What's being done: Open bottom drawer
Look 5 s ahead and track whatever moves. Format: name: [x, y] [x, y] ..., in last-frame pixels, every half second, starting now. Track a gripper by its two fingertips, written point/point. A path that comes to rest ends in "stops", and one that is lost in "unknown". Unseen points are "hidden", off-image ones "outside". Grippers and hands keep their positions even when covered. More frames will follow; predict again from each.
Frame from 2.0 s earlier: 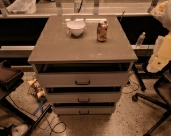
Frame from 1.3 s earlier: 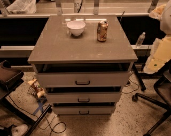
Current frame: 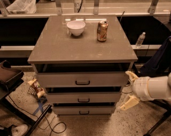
robot gripper: [126, 72]/[120, 108] [124, 73]/[115, 106] [125, 71]/[114, 105] [121, 82]/[111, 113] [118, 95]/[110, 124] [115, 103]/[110, 131] [112, 103]/[108, 130] [104, 104]/[99, 130] [99, 105]/[95, 130] [98, 105]/[94, 128] [99, 103]/[94, 125]

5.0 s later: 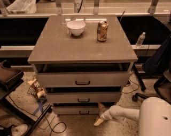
robot gripper: [99, 103]/[94, 125] [97, 103]/[94, 126] [95, 106]/[92, 124] [94, 107]/[91, 121] [94, 107]/[91, 119] [94, 107]/[91, 124] [95, 106]/[91, 129] [94, 104]/[91, 127] [94, 103]/[91, 126] [92, 105]/[90, 122] [91, 106]/[90, 116]

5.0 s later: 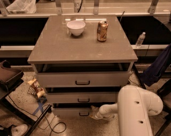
grey drawer with black handle: [84, 110] [84, 112] [84, 113] [84, 114] [84, 115] [84, 115] [84, 116] [84, 117] [84, 117] stops
robot gripper: [91, 106]/[90, 116] [90, 110]/[90, 116] [90, 111]/[90, 117] [91, 113]/[90, 119] [91, 116]/[90, 122] [91, 117]/[91, 123] [91, 119]/[91, 125] [91, 119]/[91, 125] [91, 121]/[91, 126] [92, 122]/[92, 128] [92, 123]/[92, 129]

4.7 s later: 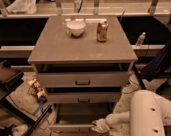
robot gripper: [92, 123]/[92, 129] [92, 123]/[92, 129] [92, 125]/[92, 130] [92, 126]/[92, 131] [92, 126]/[92, 131] [93, 124]/[93, 134] [95, 120]/[95, 135] [95, 119]/[95, 135] [96, 117]/[95, 135] [95, 119]/[95, 135] [95, 122]/[94, 135]

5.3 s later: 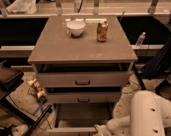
grey drawer with black handle: [84, 120] [84, 123] stops
robot gripper: [94, 126]/[93, 135] [95, 132]/[95, 135] [96, 135]/[95, 135] [96, 135]/[95, 135] [96, 135]/[96, 135] [98, 132]/[97, 135] [99, 129]/[98, 135] [97, 129]/[96, 135] [96, 129]/[95, 135] [97, 123]/[98, 129] [97, 123]/[98, 130]

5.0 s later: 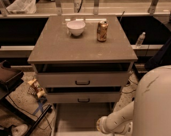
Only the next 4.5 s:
robot gripper: [97, 123]/[98, 130] [96, 121]/[97, 127] [96, 120]/[96, 124] [100, 120]/[98, 124] [102, 122]/[100, 126] [102, 125]/[100, 130] [102, 131]/[101, 135] [103, 132]/[101, 135] [103, 133]/[102, 135] [103, 133]/[102, 135]

